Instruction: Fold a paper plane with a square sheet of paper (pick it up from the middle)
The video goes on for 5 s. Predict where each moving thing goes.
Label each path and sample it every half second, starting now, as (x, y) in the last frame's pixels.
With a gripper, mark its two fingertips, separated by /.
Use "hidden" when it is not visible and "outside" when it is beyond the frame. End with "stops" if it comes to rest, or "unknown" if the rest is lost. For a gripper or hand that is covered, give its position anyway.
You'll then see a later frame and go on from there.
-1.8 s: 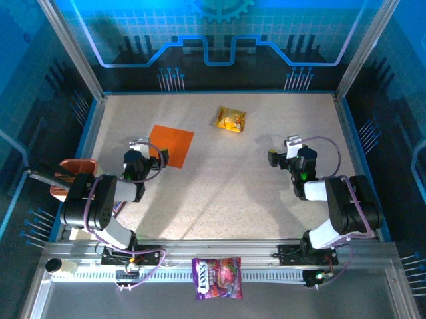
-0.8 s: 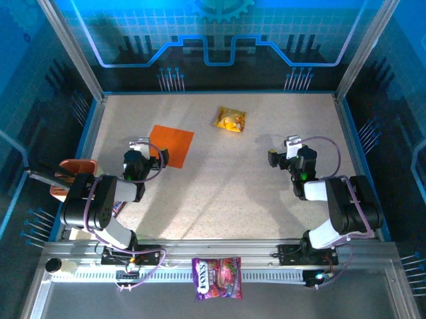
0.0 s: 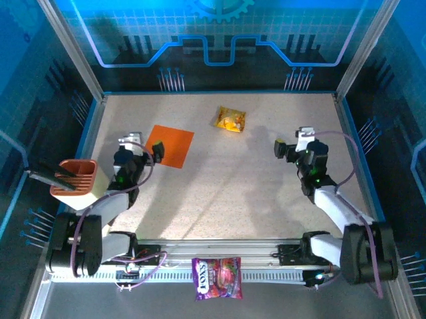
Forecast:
orange square paper sheet: (168, 146) (168, 146) (168, 146) (172, 150) (183, 160) (194, 171) (203, 179) (208, 184) (213, 187) stops
robot's left gripper: (135, 142)/(158, 141) (153, 137)/(172, 131) (164, 142)/(181, 135) (172, 151)/(190, 144) (196, 171)/(213, 162) (197, 164)/(217, 161) (190, 174)/(210, 171) (203, 183)/(223, 177) (204, 179)/(226, 181) (204, 183)/(227, 187) (202, 184)/(225, 189)
robot's right gripper: (280, 140)/(303, 139) (272, 152)/(289, 158) (263, 156)/(279, 164) (269, 156)/(286, 165) (270, 158)/(287, 167) (268, 157)/(285, 166) (269, 153)/(285, 163) (266, 158)/(280, 168) (262, 163)/(276, 172) (262, 170)/(278, 180) (262, 171)/(278, 181)

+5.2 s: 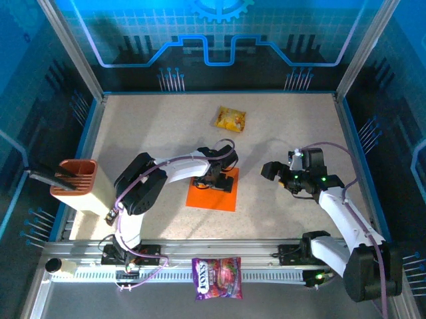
orange square paper sheet: (213, 187) (213, 187) (213, 187) (213, 187) (218, 185) (229, 180) (237, 176) (235, 183) (229, 186) (227, 187) (224, 187)
robot's left gripper: (202, 184)/(224, 189) (202, 185)/(224, 189) (202, 185)/(224, 189) (203, 185)/(223, 188) (211, 184)/(224, 186) (224, 177)/(234, 177) (231, 176)/(238, 173) (228, 184)/(236, 181) (218, 186)/(229, 184) (208, 184)/(221, 184) (210, 183)/(222, 186)
robot's right gripper: (262, 171)/(278, 181) (263, 171)/(279, 181) (263, 171)/(279, 181) (264, 171)/(280, 180) (264, 171)/(281, 180) (265, 172)/(282, 181) (263, 169)/(278, 177) (259, 168)/(271, 175) (249, 175)/(259, 181) (246, 176)/(255, 181) (244, 180)/(252, 185)

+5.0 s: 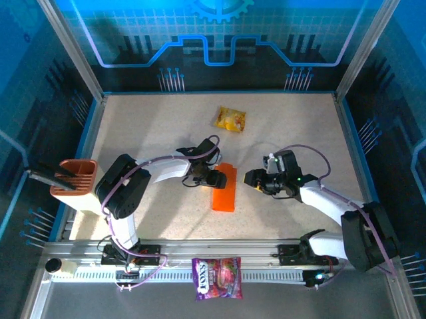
robot's right gripper: (244, 180)/(252, 185) (241, 185)/(245, 187) (232, 186)/(233, 187) (230, 189)/(231, 189) (234, 190)/(234, 190) (235, 190)/(235, 191) (234, 184)/(237, 186) (255, 180)/(259, 182) (258, 183)/(262, 186) stops

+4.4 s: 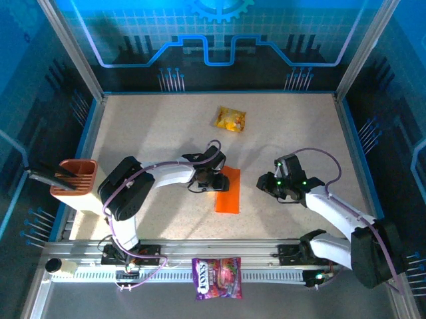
robot's right gripper: (258, 184)/(263, 186) (258, 184)/(263, 187) (255, 181)/(262, 185) (254, 182)/(263, 186) (248, 182)/(257, 185) (250, 183)/(257, 186) stops

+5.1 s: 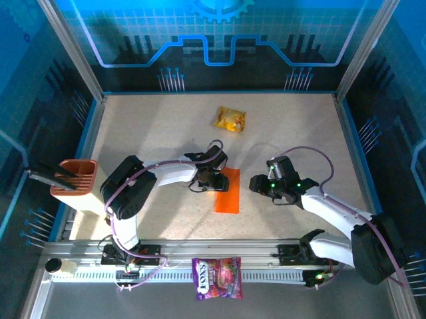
orange square paper sheet: (228, 190) (228, 190) (228, 190) (228, 190) (228, 190) (228, 190) (228, 190) (228, 190) (227, 190) (231, 190) (237, 190)
robot's left gripper: (214, 188)/(224, 189) (214, 188)/(224, 189) (214, 188)/(224, 189) (214, 188)/(224, 189) (214, 188)/(224, 189) (214, 189)/(224, 189) (214, 189)/(224, 189) (214, 189)/(224, 189) (214, 189)/(224, 189) (214, 188)/(225, 188) (215, 170)/(216, 170)
robot's right gripper: (251, 184)/(260, 187) (251, 185)/(260, 188) (251, 185)/(260, 188) (251, 185)/(260, 189) (251, 185)/(260, 189) (248, 184)/(256, 187) (244, 187)/(250, 188) (241, 187)/(243, 187) (232, 186)/(232, 186) (234, 187)/(234, 187) (241, 187)/(241, 188)

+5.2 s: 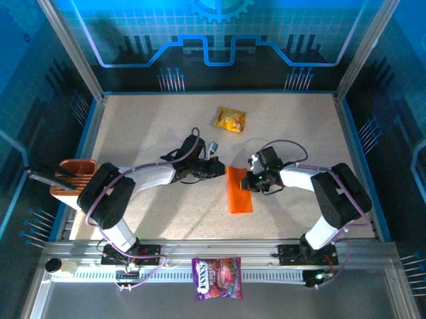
robot's left gripper: (226, 172)/(226, 172) (241, 180)/(241, 180) (230, 189)/(230, 188) (231, 181)/(232, 181) (229, 182)/(229, 182) (234, 175)/(234, 175) (232, 175)/(232, 175) (235, 169)/(235, 169) (233, 173)/(233, 173) (226, 167)/(226, 167) (227, 163)/(227, 163)

